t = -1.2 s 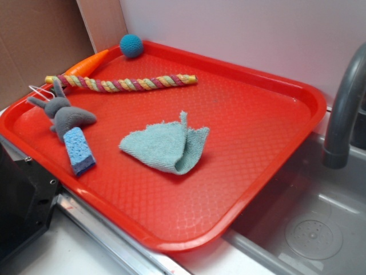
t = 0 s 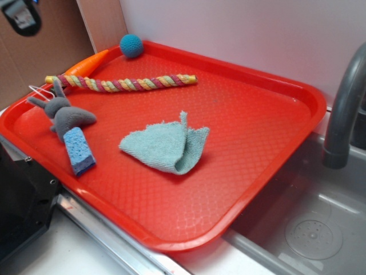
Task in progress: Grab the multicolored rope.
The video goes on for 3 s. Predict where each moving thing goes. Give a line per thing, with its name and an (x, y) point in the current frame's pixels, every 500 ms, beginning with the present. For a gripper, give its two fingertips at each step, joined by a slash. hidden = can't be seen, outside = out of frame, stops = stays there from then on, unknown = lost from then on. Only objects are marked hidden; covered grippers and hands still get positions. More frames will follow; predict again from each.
multicolored rope: (122, 85) (122, 85) (122, 85) (123, 84) (125, 82) (116, 71) (92, 48)
orange toy carrot: (81, 69) (81, 69) (81, 69) (81, 69) (82, 70) (77, 74) (72, 78)
robot's right gripper: (38, 9)/(44, 26) (89, 37)/(96, 56) (125, 57)/(129, 77) (141, 75)/(143, 94) (150, 80)/(150, 91) (144, 84)/(144, 93) (109, 32)/(119, 38)

